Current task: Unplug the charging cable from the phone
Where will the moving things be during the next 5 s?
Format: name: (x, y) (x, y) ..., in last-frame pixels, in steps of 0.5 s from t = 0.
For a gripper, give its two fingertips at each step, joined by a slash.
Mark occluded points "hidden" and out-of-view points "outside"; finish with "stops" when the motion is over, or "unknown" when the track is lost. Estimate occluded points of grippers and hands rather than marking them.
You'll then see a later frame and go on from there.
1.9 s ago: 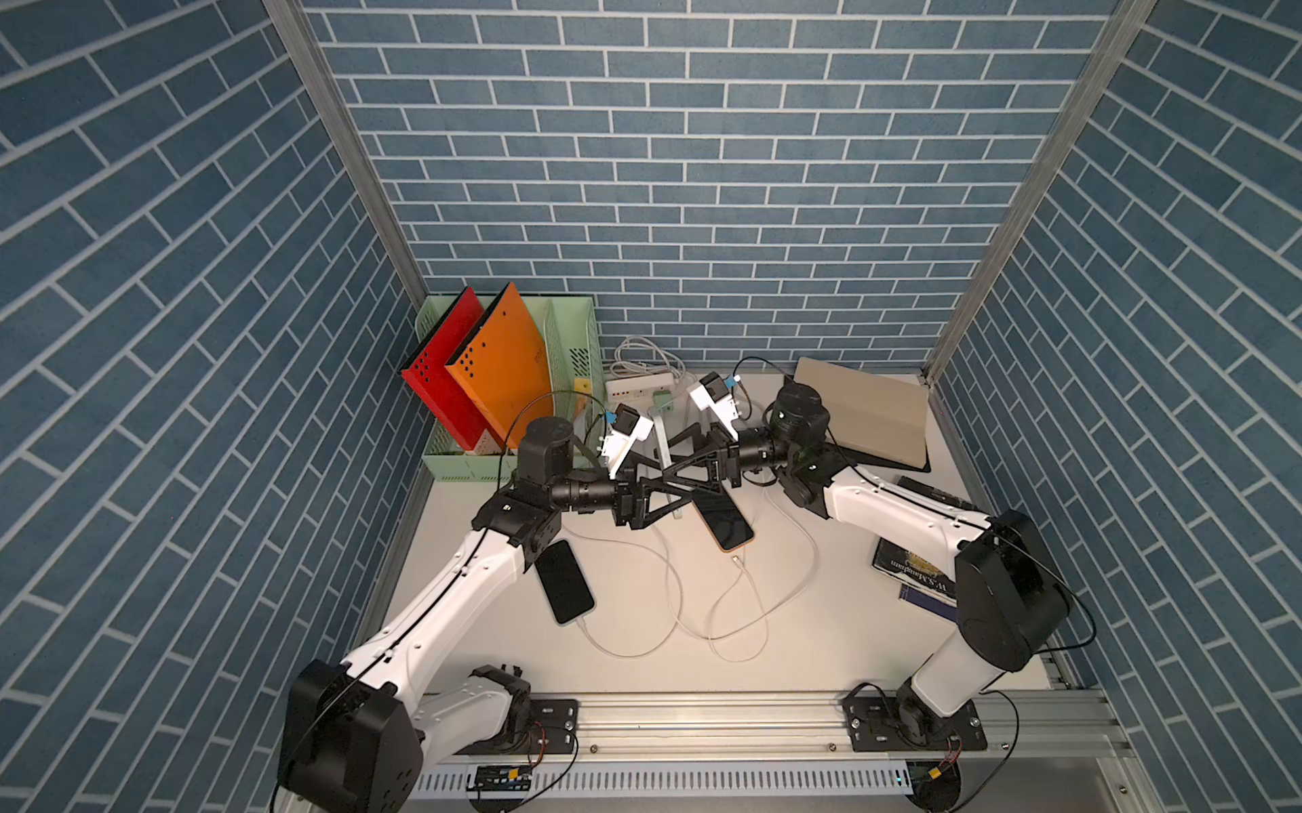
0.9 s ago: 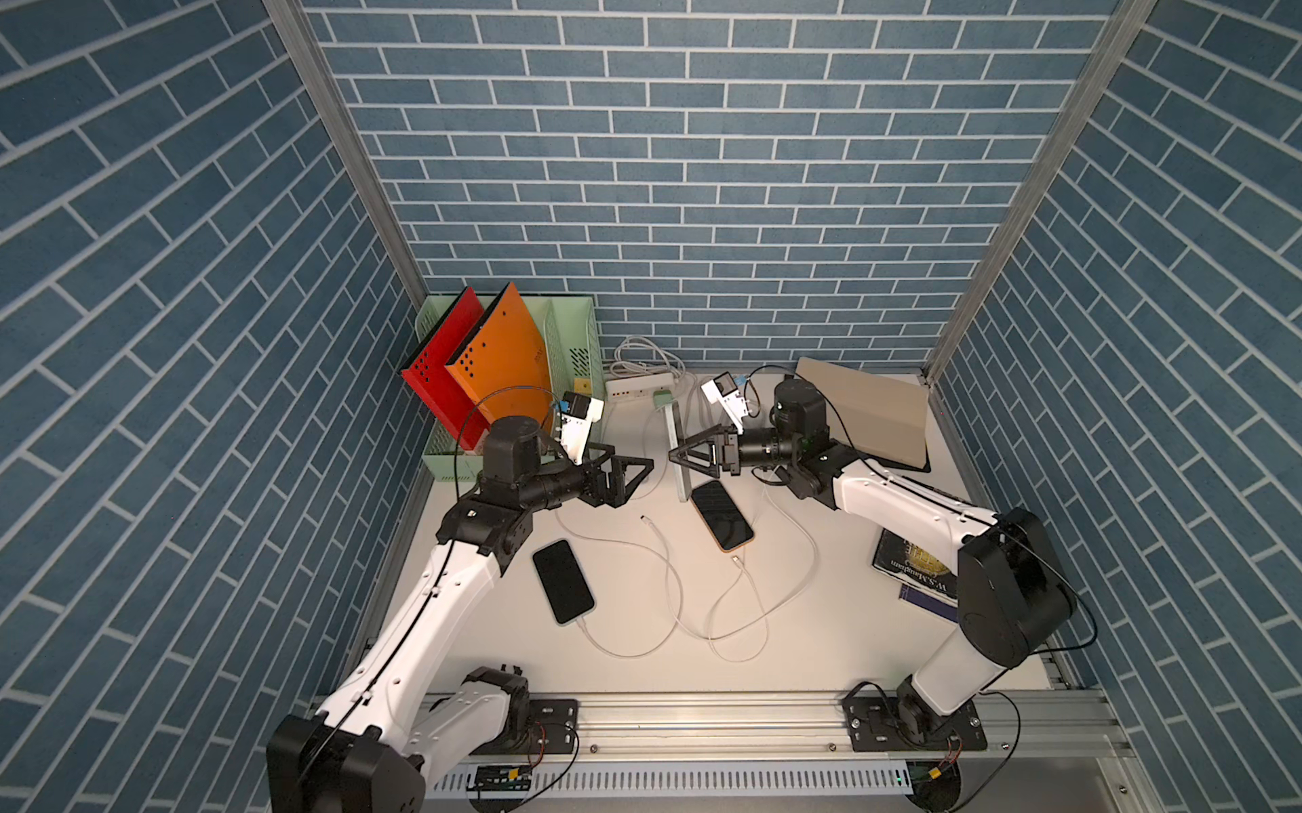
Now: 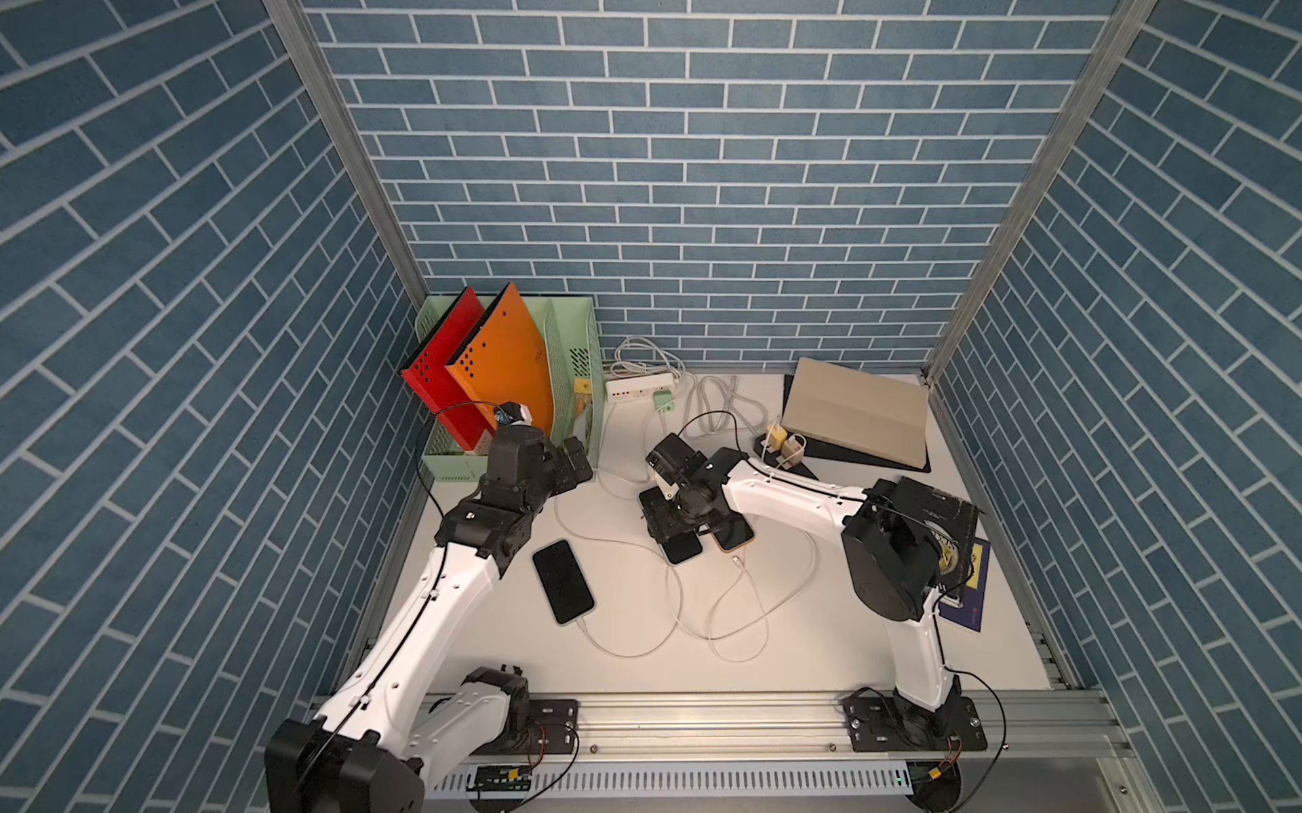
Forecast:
black phone with pale edge: (564, 581) (564, 581) (564, 581) (564, 581) (564, 581) (564, 581) (564, 581) (564, 580) (562, 573) (563, 534) (565, 498)
robot's left gripper: (530, 464)/(581, 446) (523, 483)/(573, 459) (520, 537)/(568, 508) (525, 584)/(572, 552) (531, 591)/(577, 562) (534, 579)/(583, 557) (536, 580)/(585, 559) (539, 576)/(578, 559) (535, 574)/(575, 557) (537, 518)/(577, 499) (536, 486)/(578, 469)
robot's right gripper: (651, 531)/(686, 517) (658, 543)/(691, 526) (648, 542)/(690, 521) (641, 529)/(683, 508) (638, 528)/(680, 507) (638, 530)/(680, 510) (637, 528)/(679, 508) (637, 527)/(678, 507) (635, 523)/(677, 502) (632, 513)/(667, 486) (619, 551)/(636, 523)

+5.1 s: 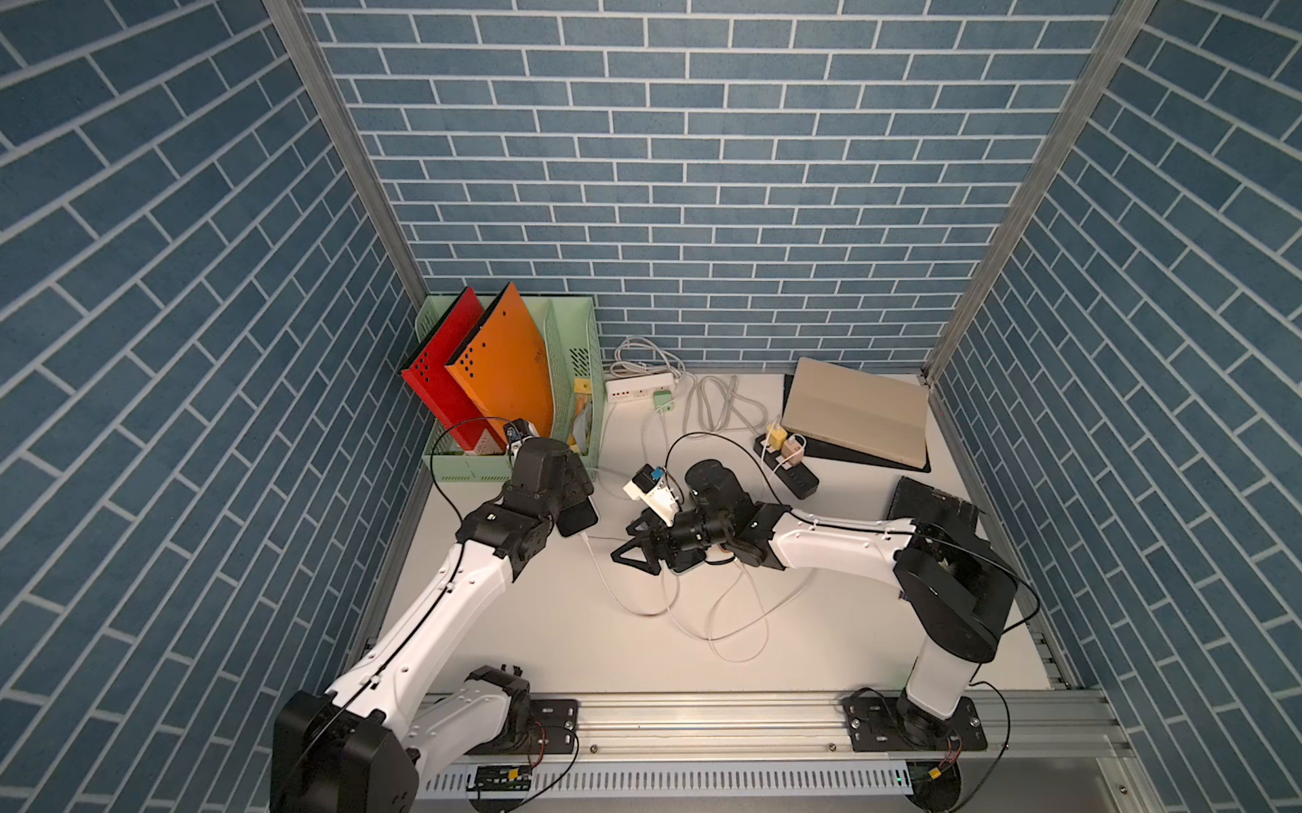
black phone with pale edge: (566, 492) (567, 488) (568, 486) (566, 486) (566, 486) (564, 484) (564, 487) (572, 525) (577, 565) (576, 585) (576, 585)
robot's left gripper: (537, 481)/(578, 464) (538, 475)/(579, 458) (538, 475)/(579, 457) (536, 473)/(577, 456) (535, 474)/(576, 456) (532, 471)/(573, 453) (532, 474)/(573, 456) (545, 512)/(585, 494) (550, 564)/(591, 548) (553, 578)/(592, 562) (552, 578)/(592, 562)
robot's right gripper: (613, 557)/(627, 533) (596, 576)/(605, 558) (592, 566)/(595, 560) (592, 561)/(593, 560) (594, 563)/(595, 562) (599, 577)/(603, 570) (599, 569)/(618, 543) (628, 517)/(661, 496) (652, 499)/(690, 483) (660, 490)/(698, 476) (674, 479)/(714, 467)

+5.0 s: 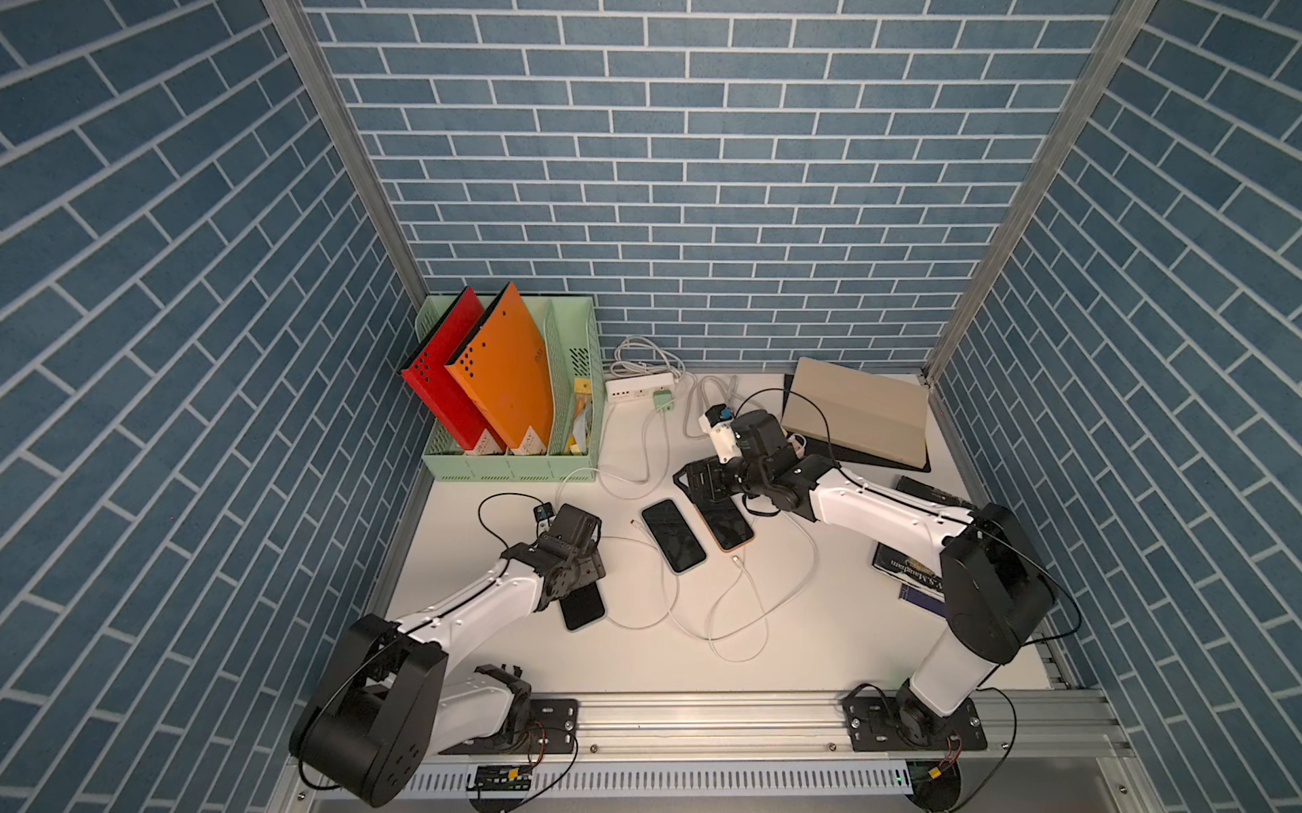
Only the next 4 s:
robot's left gripper: (552, 579)/(592, 563) (540, 543)/(590, 525) (523, 496)/(576, 482) (481, 502)/(537, 486) (489, 491)/(542, 481) (503, 481)/(554, 477) stops
robot's right gripper: (676, 478)/(715, 466) (714, 463)/(756, 454) (798, 457)/(848, 455) (844, 473)/(896, 473) (857, 478)/(909, 479) stops

